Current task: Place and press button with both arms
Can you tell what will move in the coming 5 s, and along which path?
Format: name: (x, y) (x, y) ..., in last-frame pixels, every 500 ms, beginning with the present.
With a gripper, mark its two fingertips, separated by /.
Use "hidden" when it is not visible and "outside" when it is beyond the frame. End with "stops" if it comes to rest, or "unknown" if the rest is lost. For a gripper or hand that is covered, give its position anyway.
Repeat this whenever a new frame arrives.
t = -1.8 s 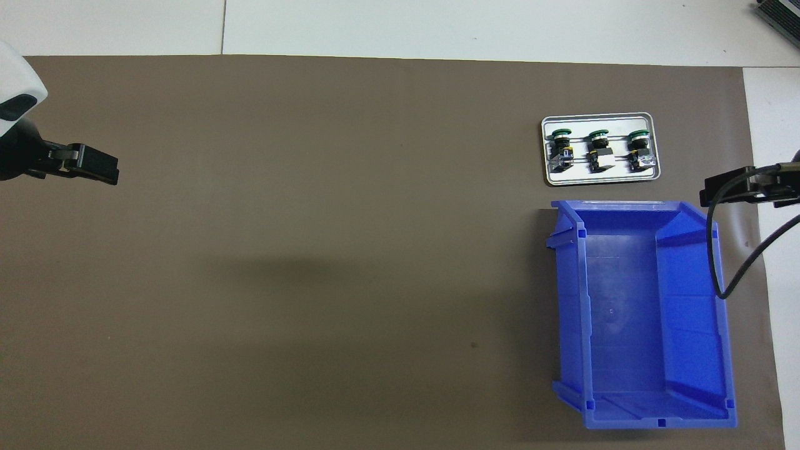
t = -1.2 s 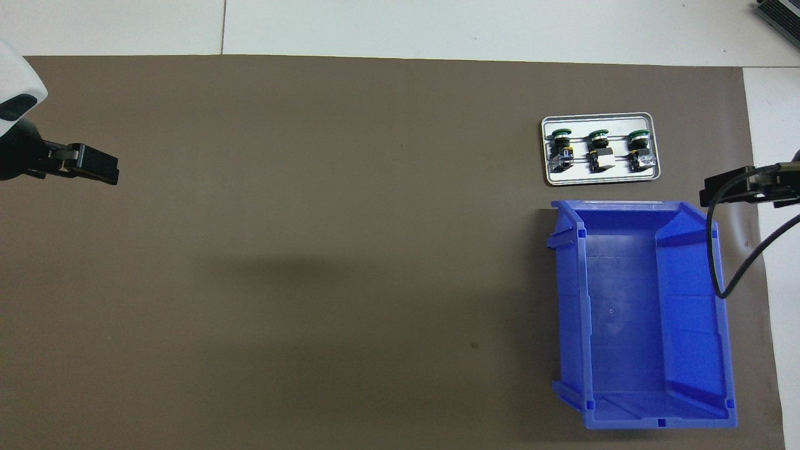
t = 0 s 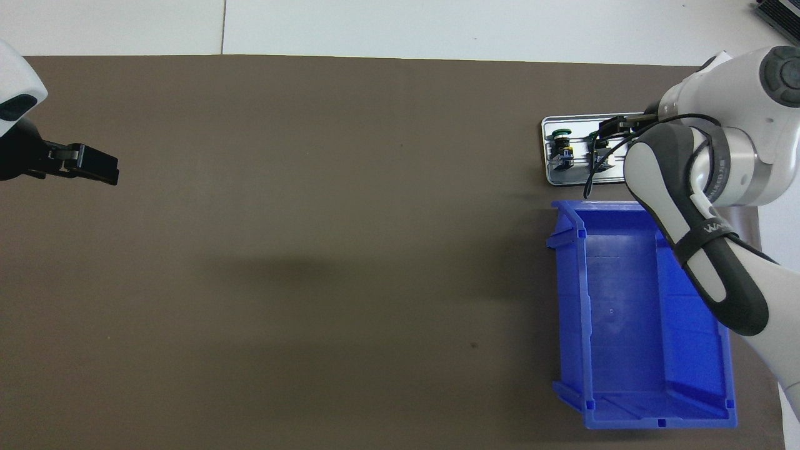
green push button: (600, 150) (600, 150) (602, 148) (615, 135) (639, 111) hidden hidden hidden hidden hidden (332, 245)
robot's right gripper: (652, 132)/(605, 134) (630, 141)/(589, 145) (618, 151)/(589, 155) (614, 138)/(596, 139) (638, 117)/(618, 111) (547, 137)/(534, 119) (435, 185)/(428, 163) (348, 224)/(343, 205) (325, 248)/(320, 229) (331, 251)/(327, 233) (335, 268)/(324, 225)

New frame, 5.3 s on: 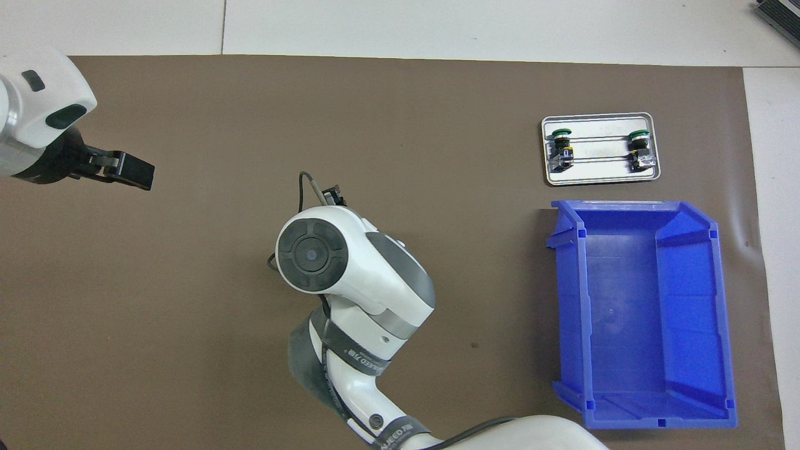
robot's left gripper: (143, 181)/(77, 171) (230, 211)/(176, 182) (275, 249)/(241, 201) (301, 252)/(280, 197) (314, 274)/(301, 225) (317, 276)/(303, 221) (327, 275)/(315, 223) (336, 270)/(326, 221) (349, 266)/(342, 221) (352, 266)/(345, 223) (348, 272)/(342, 230)
robot's right gripper: (357, 254)/(340, 208) (471, 201)/(441, 154) (636, 160)/(589, 124) (772, 179)/(708, 161) outside/(743, 194) (763, 204)/(692, 197) (789, 210)/(717, 206) (785, 212)/(713, 208) stops

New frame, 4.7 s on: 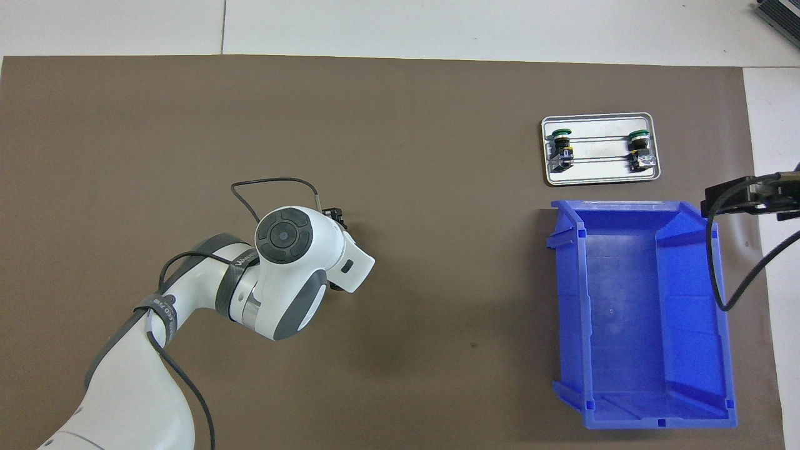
green push button: hidden hidden hidden hidden (329, 216) hidden (309, 180) (274, 171) (240, 172) (226, 171) (231, 198)
robot's left gripper: (350, 270)/(343, 227) (348, 270)/(343, 231) (349, 262)/(345, 234) (346, 254)/(344, 237) (343, 242)/(340, 224) (340, 215)/(335, 197) (324, 192)/(317, 174) (283, 179)/(277, 162) (246, 181)/(243, 164) (234, 182)/(232, 165) (235, 207)/(235, 188)

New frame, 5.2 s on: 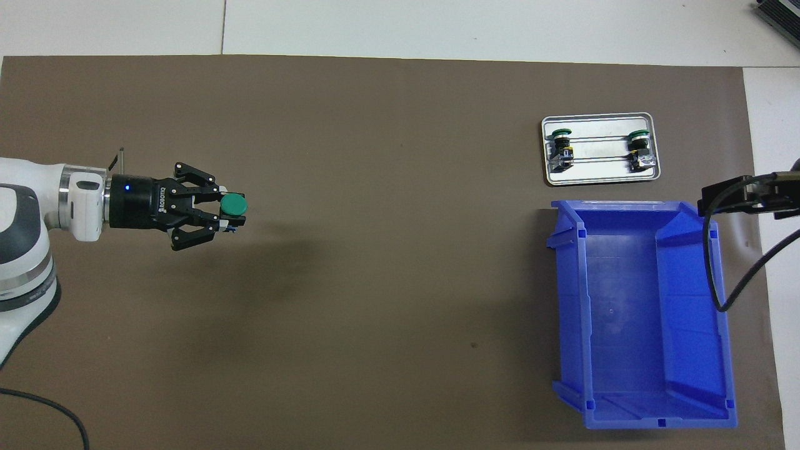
green push button: (232, 207) (249, 232) (272, 228) (297, 218) (314, 216) (317, 222) (320, 238) (320, 240) (320, 240) (319, 242) (317, 251)
robot's left gripper: (242, 217)/(241, 197) (259, 240)/(257, 221) (283, 233)/(279, 215) (311, 220)/(305, 203) (326, 219)/(319, 203) (327, 224)/(321, 208) (329, 242)/(324, 226) (329, 244)/(324, 227) (329, 244)/(323, 227) (328, 246)/(322, 227) (327, 253)/(317, 223)

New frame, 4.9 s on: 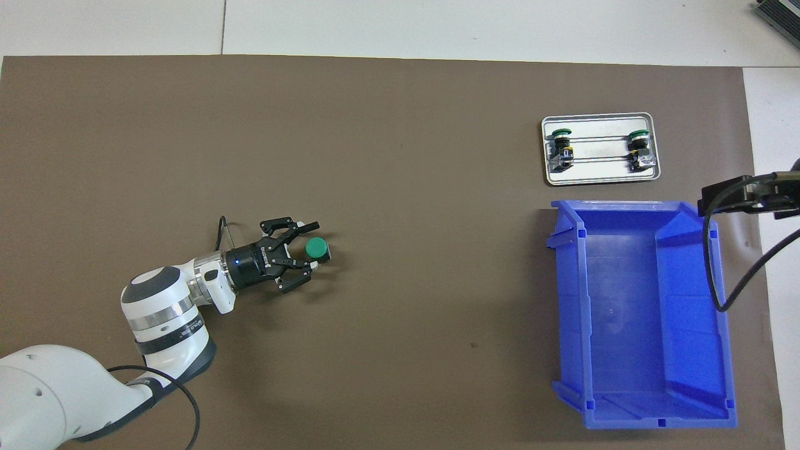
robot's left gripper: (327, 252)/(317, 223) (325, 260)/(312, 221) (327, 268)/(314, 229) (332, 277)/(321, 237) (334, 281)/(323, 241) (333, 275)/(321, 234) (325, 247)/(314, 206) (302, 164)/(293, 130) (285, 129)/(269, 101) (242, 155)/(208, 129) (195, 215)/(147, 184)

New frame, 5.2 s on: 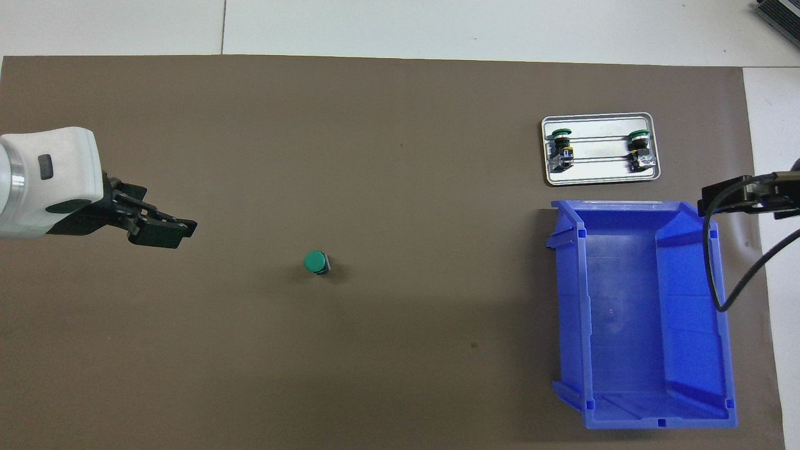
robot's left gripper: (189, 225)/(142, 194) (214, 231)/(154, 220) (288, 247)/(263, 246) (312, 257)/(312, 257) (316, 250)/(316, 250) (317, 248)/(317, 248) (315, 254)/(315, 254) (316, 251)/(316, 251) (305, 233)/(304, 233) (201, 199)/(201, 199) (119, 205)/(93, 204)

